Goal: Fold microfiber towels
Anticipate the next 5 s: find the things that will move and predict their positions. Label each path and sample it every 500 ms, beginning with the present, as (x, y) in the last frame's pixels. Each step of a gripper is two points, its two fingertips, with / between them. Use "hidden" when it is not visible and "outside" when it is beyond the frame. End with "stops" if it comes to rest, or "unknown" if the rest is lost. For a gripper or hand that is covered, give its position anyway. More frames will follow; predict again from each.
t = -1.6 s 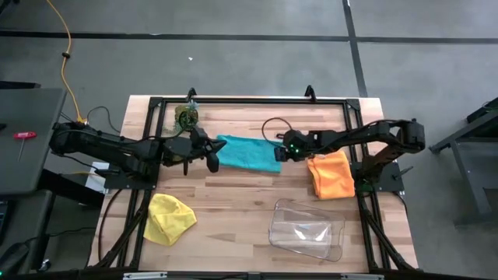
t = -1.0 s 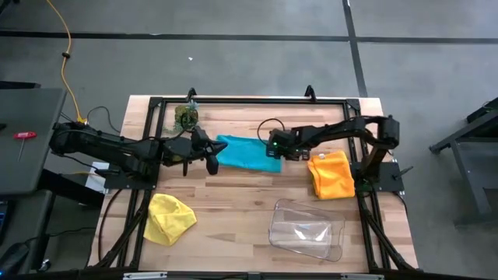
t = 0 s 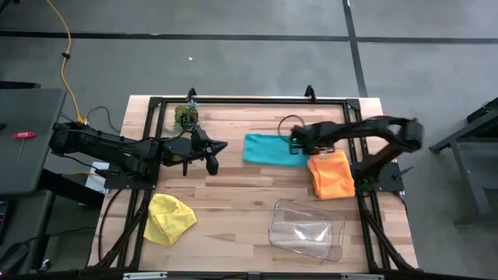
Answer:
teal microfiber towel: (275, 150) (273, 149) (271, 147) (269, 145) (268, 145) (268, 145) (268, 146) (267, 146) (265, 146) (275, 152) (296, 164)
robot's right gripper: (307, 151)/(307, 151) (302, 138)/(302, 138) (278, 142)/(278, 142) (270, 142)/(270, 142) (260, 136)/(265, 139) (266, 132)/(274, 133) (286, 141)/(295, 142) (278, 146)/(286, 147) (276, 149)/(283, 150) (280, 147)/(280, 147) (310, 160)/(310, 160)

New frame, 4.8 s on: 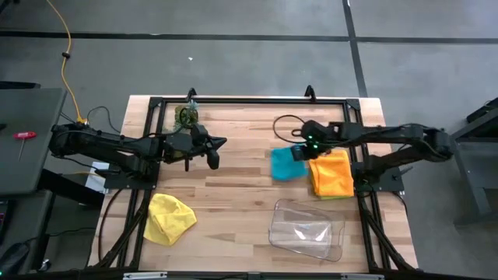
teal microfiber towel: (289, 163) (305, 166) (321, 170) (333, 173) stops
robot's left gripper: (227, 140)/(227, 140) (227, 140)/(227, 140) (226, 140)/(226, 140) (226, 140)/(226, 140) (226, 140)/(226, 140) (228, 144)/(228, 144) (208, 176)/(209, 183) (174, 228)/(170, 239) (176, 238)/(173, 247) (171, 232)/(168, 241) (172, 227)/(170, 236)
robot's right gripper: (297, 157)/(297, 157) (327, 165)/(327, 165) (352, 171)/(352, 171) (352, 172)/(352, 172) (349, 161)/(358, 159) (289, 147)/(292, 144) (266, 155)/(268, 149) (267, 151)/(270, 145) stops

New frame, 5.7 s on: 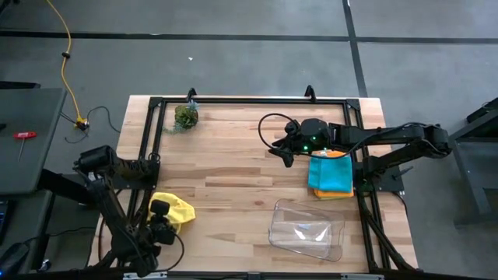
yellow microfiber towel: (170, 214) (176, 211) (242, 131) (247, 149) (244, 140) (242, 140) stops
robot's left gripper: (169, 220)/(168, 220) (192, 174)/(192, 174) (230, 123)/(230, 123) (225, 152)/(225, 152) (219, 128)/(219, 128) (207, 140)/(207, 140) (212, 144)/(212, 144) (214, 139)/(214, 139) (220, 133)/(220, 133) (219, 135)/(219, 135) (223, 152)/(223, 152)
robot's right gripper: (269, 150)/(272, 145) (269, 150)/(272, 145) (268, 150)/(271, 144) (269, 150)/(272, 145) (265, 162)/(269, 156) (262, 158)/(266, 153) (266, 137)/(271, 135) (236, 149)/(237, 149) (220, 145)/(221, 145) (225, 136)/(225, 136) (236, 124)/(236, 124)

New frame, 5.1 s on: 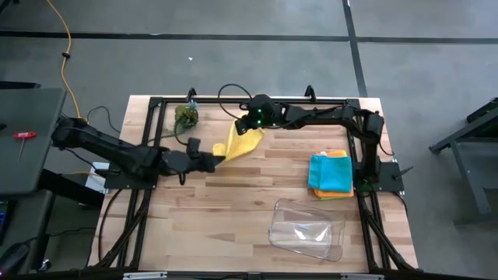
yellow microfiber towel: (240, 143) (237, 148) (237, 149) (237, 149) (237, 149) (237, 149) (238, 154) (240, 159) (240, 161) (238, 165) (237, 172)
robot's left gripper: (225, 157)/(225, 157) (233, 167)/(233, 167) (230, 160)/(230, 160) (231, 160)/(231, 160) (231, 160)/(231, 160) (231, 159)/(231, 159) (235, 156)/(235, 156) (236, 157)/(236, 157) (236, 160)/(236, 160) (235, 176)/(235, 176) (220, 192)/(220, 192)
robot's right gripper: (237, 123)/(237, 123) (244, 126)/(244, 126) (258, 149)/(258, 149) (246, 162)/(247, 161) (243, 163)/(247, 153) (241, 156)/(245, 145) (244, 149)/(249, 139) (245, 152)/(251, 143) (245, 150)/(246, 148) (250, 133)/(250, 133) (251, 148)/(251, 148)

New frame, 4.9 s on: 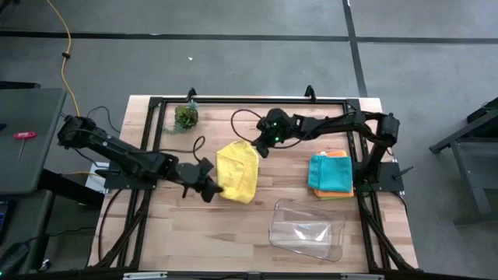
yellow microfiber towel: (237, 172) (237, 172) (237, 172) (237, 169) (237, 167) (237, 168) (237, 168) (237, 169) (237, 170) (239, 166) (242, 148)
robot's left gripper: (224, 190)/(224, 190) (217, 191)/(217, 191) (217, 190)/(217, 190) (217, 190)/(217, 190) (217, 190)/(217, 190) (217, 190)/(217, 190) (217, 190)/(217, 190) (218, 189)/(218, 189) (218, 189)/(218, 189) (218, 186)/(218, 186) (212, 144)/(212, 144)
robot's right gripper: (252, 145)/(252, 145) (242, 165)/(244, 160) (245, 170)/(244, 161) (244, 169)/(243, 161) (244, 165)/(244, 161) (244, 167)/(244, 159) (246, 163)/(246, 157) (244, 167)/(244, 161) (244, 164)/(244, 162) (243, 159)/(243, 159) (252, 125)/(252, 125)

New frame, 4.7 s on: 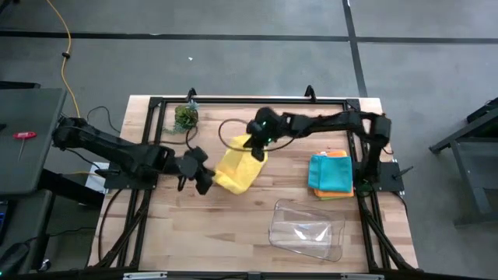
yellow microfiber towel: (240, 164) (243, 138) (244, 102) (243, 121) (248, 140) (248, 149) (245, 155) (243, 162) stops
clear plastic container: (307, 230) (307, 230) (307, 230) (307, 230) (307, 230) (307, 230) (307, 230) (307, 230) (307, 231) (310, 233) (315, 237)
robot's left gripper: (215, 175)/(215, 175) (209, 118)/(209, 118) (202, 84)/(202, 84) (208, 105)/(208, 105) (213, 144)/(213, 144) (211, 170)/(211, 170) stops
robot's right gripper: (244, 147)/(244, 147) (263, 111)/(263, 111) (283, 93)/(283, 93) (282, 117)/(282, 117) (285, 152)/(285, 152) (286, 173)/(286, 173) (285, 173)/(285, 173) (271, 181)/(272, 177) (268, 198)/(269, 189) (268, 203)/(271, 193) (272, 206)/(273, 196)

